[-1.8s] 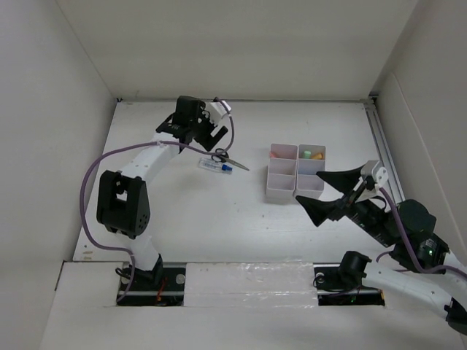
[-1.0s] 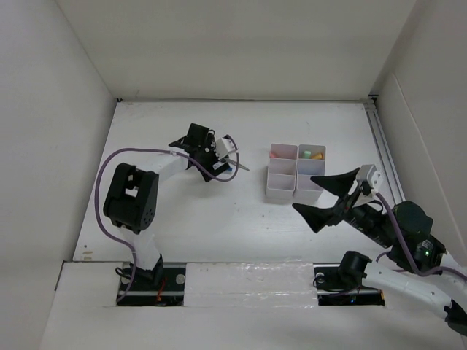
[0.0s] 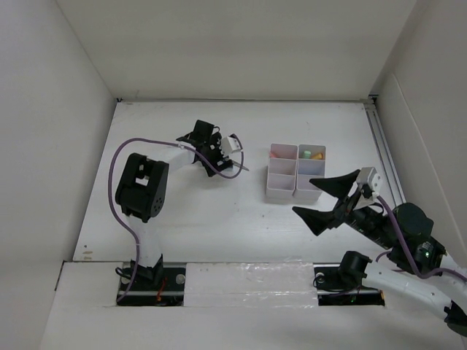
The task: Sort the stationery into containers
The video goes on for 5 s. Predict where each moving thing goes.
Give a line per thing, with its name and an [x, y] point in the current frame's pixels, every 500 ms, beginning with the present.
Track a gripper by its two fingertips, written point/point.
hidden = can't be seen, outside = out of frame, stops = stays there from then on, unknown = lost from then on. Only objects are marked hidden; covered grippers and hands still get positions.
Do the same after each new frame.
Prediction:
clear spray bottle with blue cap: [215, 166] [217, 165] [220, 168] [227, 151] [249, 139] [264, 150] [290, 162] [316, 174] [321, 174] stops
robot's left gripper: [213, 154]/[219, 171] [215, 164]/[217, 168] [219, 166]/[221, 170] [220, 148]/[224, 151] [241, 136]/[247, 137] [264, 151]/[269, 154] [302, 166]/[306, 170] [315, 177]/[318, 181] [320, 176]/[323, 180] stops
robot's right gripper: [292, 204]/[308, 179] [298, 204]/[314, 179] [300, 203]/[316, 178] [296, 199]/[314, 176] [312, 181]/[336, 167] [320, 175]/[346, 168] [338, 173]/[364, 169] [355, 170]/[381, 168] [352, 170]/[379, 167] [348, 170]/[375, 166] [346, 171]/[373, 166]

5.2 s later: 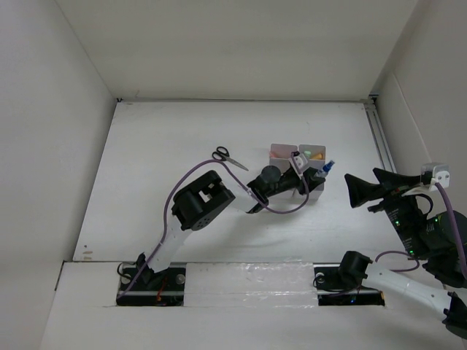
clear spray bottle with blue cap: [321, 173] [318, 176] [317, 184] stops
robot's left gripper: [320, 173]/[323, 177] [317, 175]/[320, 180] [317, 176]/[323, 186] [314, 170]/[325, 187] [257, 121]/[286, 122] [184, 113]/[203, 97] [208, 130]/[225, 116] [216, 157]/[225, 150] [215, 157]/[220, 154] [212, 153]/[215, 151] [211, 158]/[214, 156]
robot's right gripper: [346, 171]/[373, 166] [345, 171]/[372, 166] [345, 172]/[371, 166] [344, 172]/[371, 166] [348, 173]/[374, 167] [336, 172]/[362, 163] [327, 176]/[353, 167] [328, 179]/[352, 169] [328, 180]/[352, 171] [330, 180]/[354, 171] [333, 180]/[356, 171]

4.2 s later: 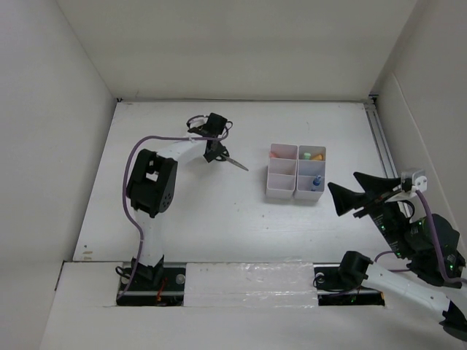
black-handled scissors: [228, 158] [228, 158] [228, 158] [230, 154] [224, 156] [227, 148] hidden hidden hidden hidden hidden
robot's left gripper: [214, 156]/[217, 154] [211, 157]/[214, 155] [212, 157]/[213, 155] [214, 154]/[214, 154] [201, 155]/[201, 155] [205, 141]/[205, 141] [220, 137]/[220, 137] [242, 146]/[242, 146] [258, 146]/[258, 146] [260, 148]/[260, 148] [263, 152]/[263, 152]
robot's right gripper: [329, 180]/[353, 171] [331, 181]/[355, 171] [334, 181]/[357, 171] [345, 184]/[366, 174] [341, 183]/[363, 173] [333, 182]/[356, 171] [335, 179]/[359, 170] [329, 176]/[354, 168] [328, 176]/[353, 168] [333, 177]/[357, 168] [334, 177]/[358, 169]

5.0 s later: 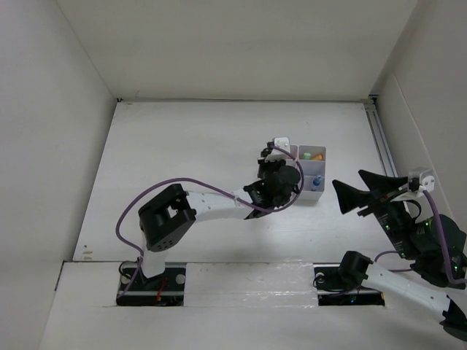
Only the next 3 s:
robot's left gripper: [263, 152]/[263, 152] [267, 157]/[267, 157] [267, 167]/[267, 167] [267, 169]/[268, 169] [267, 173]/[275, 173] [233, 160]/[262, 152] [170, 180]/[200, 171]
robot's right gripper: [334, 177]/[358, 169] [336, 178]/[360, 169] [338, 178]/[362, 170] [338, 179]/[361, 170] [339, 179]/[362, 170] [333, 175]/[359, 166] [355, 178]/[385, 172]

